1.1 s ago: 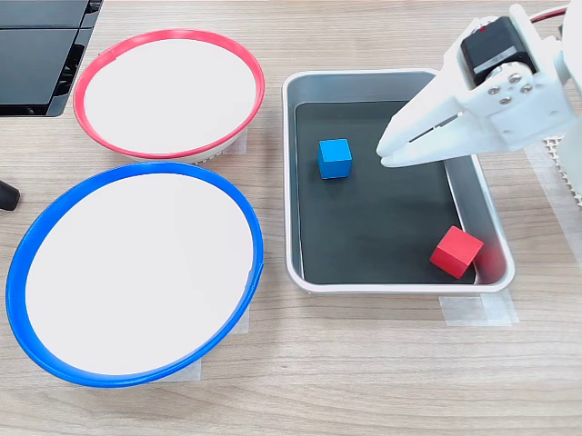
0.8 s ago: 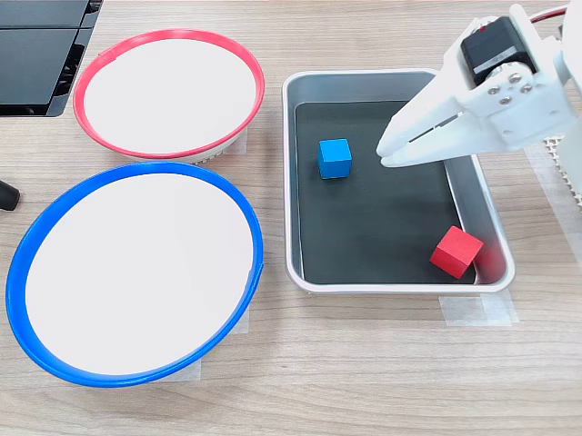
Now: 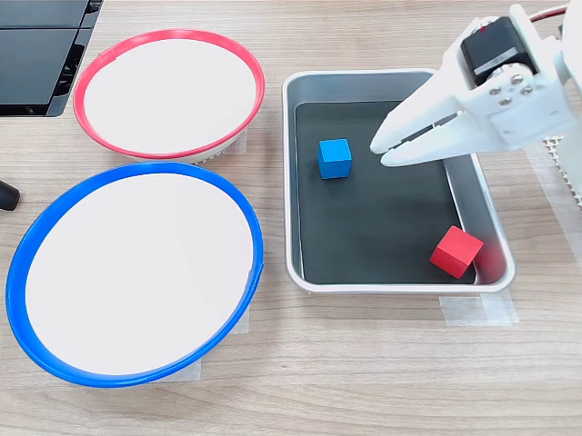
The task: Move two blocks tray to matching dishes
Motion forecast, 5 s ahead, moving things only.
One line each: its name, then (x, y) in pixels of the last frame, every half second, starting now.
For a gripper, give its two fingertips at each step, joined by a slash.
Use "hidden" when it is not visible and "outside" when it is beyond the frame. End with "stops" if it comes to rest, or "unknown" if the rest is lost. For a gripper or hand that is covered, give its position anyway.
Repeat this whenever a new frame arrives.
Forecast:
red cube: (457, 252) (457, 252) (449, 240) (446, 232) (288, 142) (181, 116) (166, 131) stops
blue cube: (335, 159) (335, 159) (335, 159) (335, 159) (335, 159) (335, 159) (335, 159) (328, 154) (316, 144) (279, 172) (226, 225)
gripper: (392, 146)/(388, 142) (433, 150)/(430, 155) (451, 216)/(455, 252) (445, 225)/(446, 237) (268, 110)/(262, 117) (214, 97)/(196, 120) (315, 87)/(315, 89) (342, 140)/(347, 171) (328, 143)/(329, 153) (195, 212)/(186, 220) (166, 223)/(135, 248)

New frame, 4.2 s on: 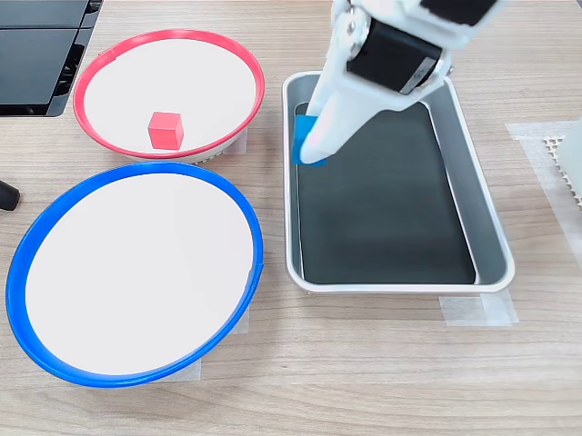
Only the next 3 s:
blue cube: (311, 141) (258, 193) (205, 246) (152, 299) stops
gripper: (312, 136)/(311, 146) (173, 244)/(161, 256) (162, 127)/(158, 126) (335, 102)/(335, 102) (386, 144)/(386, 144) (392, 145)/(391, 144) (392, 145)/(392, 145)

